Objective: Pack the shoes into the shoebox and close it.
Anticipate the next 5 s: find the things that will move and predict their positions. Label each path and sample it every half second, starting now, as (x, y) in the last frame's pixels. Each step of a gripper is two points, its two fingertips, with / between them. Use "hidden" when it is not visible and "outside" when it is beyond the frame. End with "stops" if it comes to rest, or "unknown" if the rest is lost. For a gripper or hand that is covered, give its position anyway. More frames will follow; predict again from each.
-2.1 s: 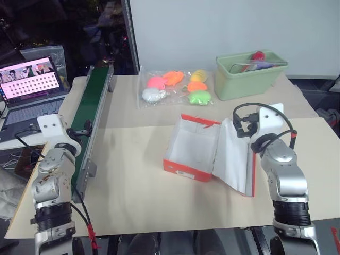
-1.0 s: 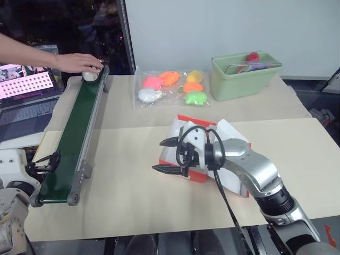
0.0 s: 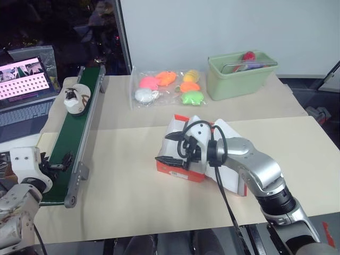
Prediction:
white shoe with brown markings: (78, 99) (75, 111) (74, 121) (73, 132) (134, 92) (154, 89) (153, 94) (152, 89) (151, 84) (173, 91) (194, 99)
red shoebox with hinged lid: (202, 153) (202, 153) (202, 153) (202, 153) (202, 153) (195, 151) stops
left gripper: (40, 154)/(71, 153) (47, 147)/(78, 147) (53, 137)/(85, 138) (59, 127)/(92, 129) (120, 89)/(152, 95) (137, 92)/(165, 97) (137, 95)/(172, 98) (135, 94)/(164, 99) (132, 94)/(156, 99) (139, 108)/(159, 120) (146, 121)/(161, 141)
right gripper: (155, 158)/(164, 137) (155, 156)/(165, 135) (156, 154)/(166, 134) (156, 152)/(167, 132) (152, 106)/(170, 116) (166, 94)/(168, 113) (166, 80)/(168, 101) (162, 82)/(164, 97) (159, 83)/(161, 94) (180, 88)/(182, 96) (201, 93)/(203, 98)

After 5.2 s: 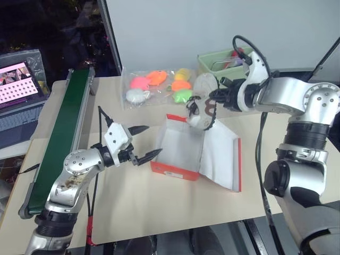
white shoe with brown markings: (203, 101) (199, 130) (197, 148) (194, 150) stops
white shoe with brown markings: hidden hidden hidden hidden hidden hidden (32, 71) (46, 78) (63, 86) (71, 99) (64, 118)
red shoebox with hinged lid: (197, 151) (200, 150) (203, 150) (203, 150) (197, 151) stops
left gripper: (149, 127)/(163, 149) (157, 130)/(167, 155) (160, 130)/(169, 155) (156, 125)/(167, 149) (105, 107)/(130, 115) (50, 120)/(79, 119) (35, 130)/(63, 130) (37, 133)/(66, 133) (42, 135)/(70, 135) (44, 135)/(72, 136) (46, 133)/(69, 136)
right gripper: (209, 95)/(211, 99) (204, 122)/(207, 126) (199, 138)/(203, 141) (193, 130)/(199, 135) (194, 105)/(208, 110) (173, 131)/(188, 117) (160, 151)/(171, 131) (158, 160)/(167, 140) (158, 169)/(165, 147) (158, 173)/(164, 150) (159, 170)/(166, 148)

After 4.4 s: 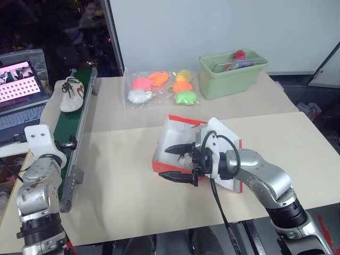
white shoe with brown markings: (192, 149) (192, 149) (193, 149) (193, 150) (193, 150) (191, 149) (189, 149) (189, 149) (189, 149) (187, 149) (185, 149)
white shoe with brown markings: (72, 95) (65, 114) (60, 133) (58, 143) (55, 122) (91, 92) (155, 96) (161, 96) (160, 95) (172, 107) (182, 121)
red shoebox with hinged lid: (198, 151) (198, 151) (198, 152) (199, 152) (199, 152) (197, 151) (194, 150) (194, 150) (194, 150) (193, 150) (191, 149)
left gripper: (44, 136)/(73, 135) (46, 133)/(70, 136) (47, 132)/(67, 139) (47, 137)/(64, 146) (44, 123)/(57, 126) (81, 98)/(91, 98) (146, 104)/(154, 101) (151, 104)/(159, 101) (147, 99)/(162, 103) (148, 113)/(159, 122) (149, 131)/(155, 144)
right gripper: (158, 174)/(164, 151) (159, 170)/(165, 148) (159, 166)/(167, 144) (159, 156)/(168, 136) (159, 139)/(171, 123) (162, 110)/(172, 107) (162, 92)/(168, 100) (161, 95)/(166, 101) (159, 96)/(164, 101) (172, 105)/(176, 109) (182, 115)/(185, 118)

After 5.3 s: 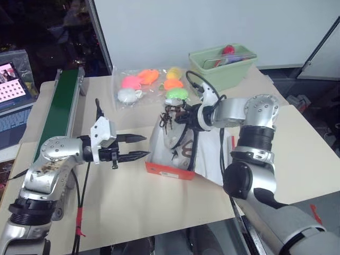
white shoe with brown markings: (185, 149) (185, 149) (183, 149) (180, 148) (182, 147) (183, 147) (186, 147) (188, 144) (188, 142) (188, 142) hidden
white shoe with brown markings: (175, 125) (170, 141) (166, 145) (163, 145) (162, 144) (164, 144) (167, 144) (167, 143) (167, 143) (167, 143) hidden
red shoebox with hinged lid: (191, 149) (191, 149) (188, 149) (185, 148) (187, 148) (189, 148) (192, 147) (196, 143) (200, 138) (190, 130) (177, 143)
left gripper: (147, 138)/(151, 152) (141, 139)/(144, 153) (140, 137)/(143, 151) (140, 136)/(144, 150) (140, 139)/(144, 153) (140, 144)/(144, 157) (142, 142)/(146, 156) (142, 140)/(146, 154) (143, 140)/(146, 153) (142, 139)/(146, 152) (137, 139)/(141, 152)
right gripper: (174, 118)/(177, 122) (171, 136)/(174, 139) (168, 140)/(171, 138) (163, 132)/(166, 127) (178, 125)/(182, 125) (204, 152)/(208, 155) (201, 191)/(204, 191) (211, 178)/(214, 174) (219, 159)/(223, 158) (215, 141)/(220, 138) (167, 138)/(171, 137)

